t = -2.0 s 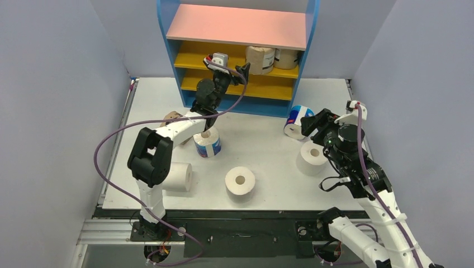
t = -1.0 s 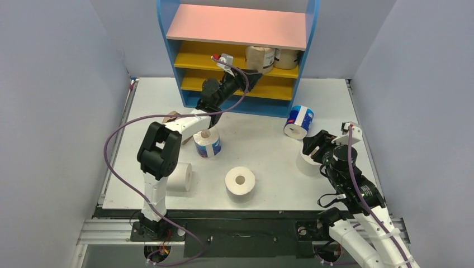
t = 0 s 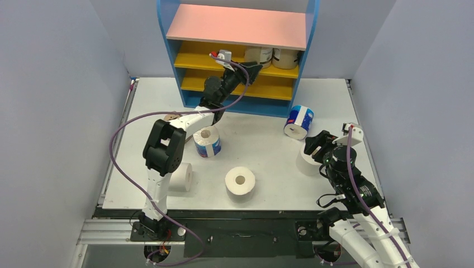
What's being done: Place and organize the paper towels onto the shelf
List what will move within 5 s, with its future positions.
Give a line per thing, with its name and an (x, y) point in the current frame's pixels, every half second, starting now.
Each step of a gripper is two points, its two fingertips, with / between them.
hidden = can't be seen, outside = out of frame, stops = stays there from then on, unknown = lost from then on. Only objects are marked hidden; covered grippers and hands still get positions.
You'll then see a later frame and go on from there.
robot's left gripper: (256, 63)/(261, 65) (254, 60)/(259, 62) (254, 59)/(259, 61) (252, 63)/(258, 65) (232, 68)/(241, 70) (185, 113)/(207, 109) (160, 141)/(180, 128) (157, 146)/(177, 136) (162, 143)/(183, 137) (163, 135)/(184, 135) (167, 131)/(187, 135)
robot's right gripper: (307, 138)/(322, 143) (307, 139)/(322, 144) (307, 140)/(322, 145) (307, 139)/(322, 145) (302, 138)/(321, 146) (290, 139)/(306, 148) (282, 143)/(299, 149) (285, 146)/(303, 151) stops

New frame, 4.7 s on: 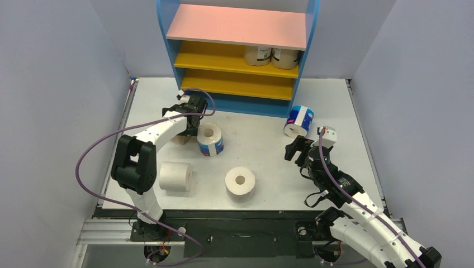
robot's left gripper: (163, 133)/(184, 134) (168, 130)/(188, 135) (165, 127)/(185, 133) (167, 130)/(181, 134) (170, 129)/(178, 131) (170, 121)/(176, 121) (160, 128)/(176, 123) (163, 134)/(177, 128) (164, 136)/(174, 130) stops

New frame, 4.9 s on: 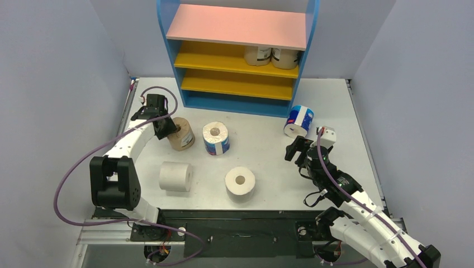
brown paper-wrapped roll: (180, 133) (187, 119) (210, 117) (249, 134) (251, 142) stops
robot's left gripper: (168, 135)/(173, 132) (164, 124)/(169, 121) (195, 109)/(201, 108) (236, 133)/(242, 132) (237, 142)/(246, 140) (227, 132)/(249, 127) (219, 146)/(241, 140) (232, 140)/(251, 127) (235, 147)/(251, 135) (235, 146)/(246, 138) (236, 147)/(246, 142)
robot's right gripper: (288, 147)/(307, 152) (289, 148)/(308, 153) (291, 146)/(311, 151) (294, 146)/(313, 152) (295, 148)/(314, 154) stops

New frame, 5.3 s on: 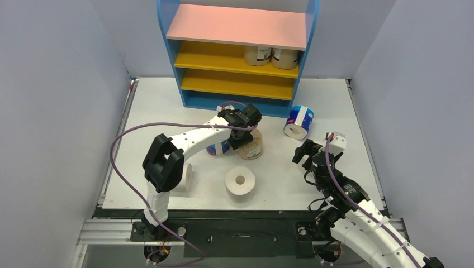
brown paper-wrapped roll: (249, 144) (238, 116) (226, 84) (221, 72) (220, 69) (221, 66) (222, 64) (225, 63) (227, 62) stops
robot's left gripper: (238, 146)/(244, 143) (230, 124)/(235, 119) (212, 88)/(216, 81) (208, 85)/(213, 78) (209, 78)/(213, 71) (209, 75)/(214, 66) (210, 72)/(215, 63) (215, 65)/(220, 55) (217, 61)/(223, 49) (216, 60)/(223, 46) (217, 62)/(225, 46)
robot's right gripper: (297, 149)/(316, 156) (296, 149)/(316, 156) (294, 149)/(313, 156) (294, 149)/(313, 155) (290, 148)/(309, 154) (289, 148)/(309, 153) (284, 142)/(303, 148) (267, 117)/(285, 122) (252, 97)/(270, 101) (248, 92)/(265, 95) (247, 91)/(265, 94)

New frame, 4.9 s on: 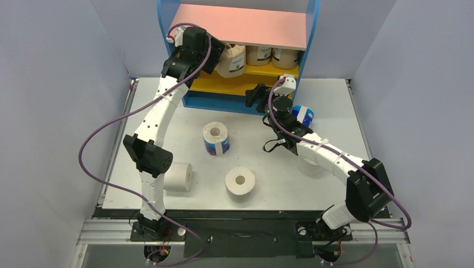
robot's left gripper: (217, 61)/(225, 46) (216, 63)/(225, 46) (216, 63)/(225, 46) (214, 61)/(224, 42) (208, 58)/(217, 38) (210, 55)/(218, 37) (210, 55)/(219, 38) (209, 57)/(218, 40) (207, 59)/(215, 42) (205, 62)/(213, 45) (193, 69)/(208, 56)
robot's right gripper: (247, 91)/(265, 94) (242, 82)/(260, 84) (229, 74)/(247, 76) (225, 69)/(242, 72) (224, 68)/(241, 71) (227, 69)/(243, 73) (228, 64)/(244, 69) (232, 57)/(246, 62) (230, 50)/(244, 56) (232, 53)/(246, 59) (234, 53)/(249, 59)

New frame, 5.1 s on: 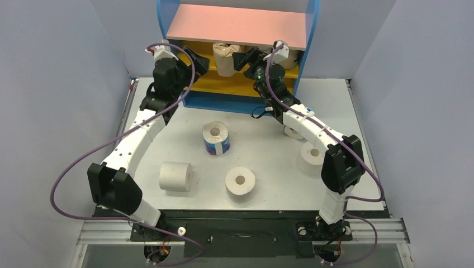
robot's left gripper: (191, 72)/(208, 60) (199, 71)/(219, 72) (210, 74)/(227, 80) (213, 70)/(232, 78) (215, 62)/(234, 67) (218, 58)/(236, 62) (217, 53)/(237, 55) (214, 51)/(236, 54) (213, 54)/(234, 58) (220, 56)/(224, 57) (223, 59)/(228, 60)
robot's right gripper: (235, 54)/(249, 59) (243, 57)/(260, 63) (286, 87)/(303, 93) (291, 128)/(309, 131) (292, 133)/(310, 135) stops

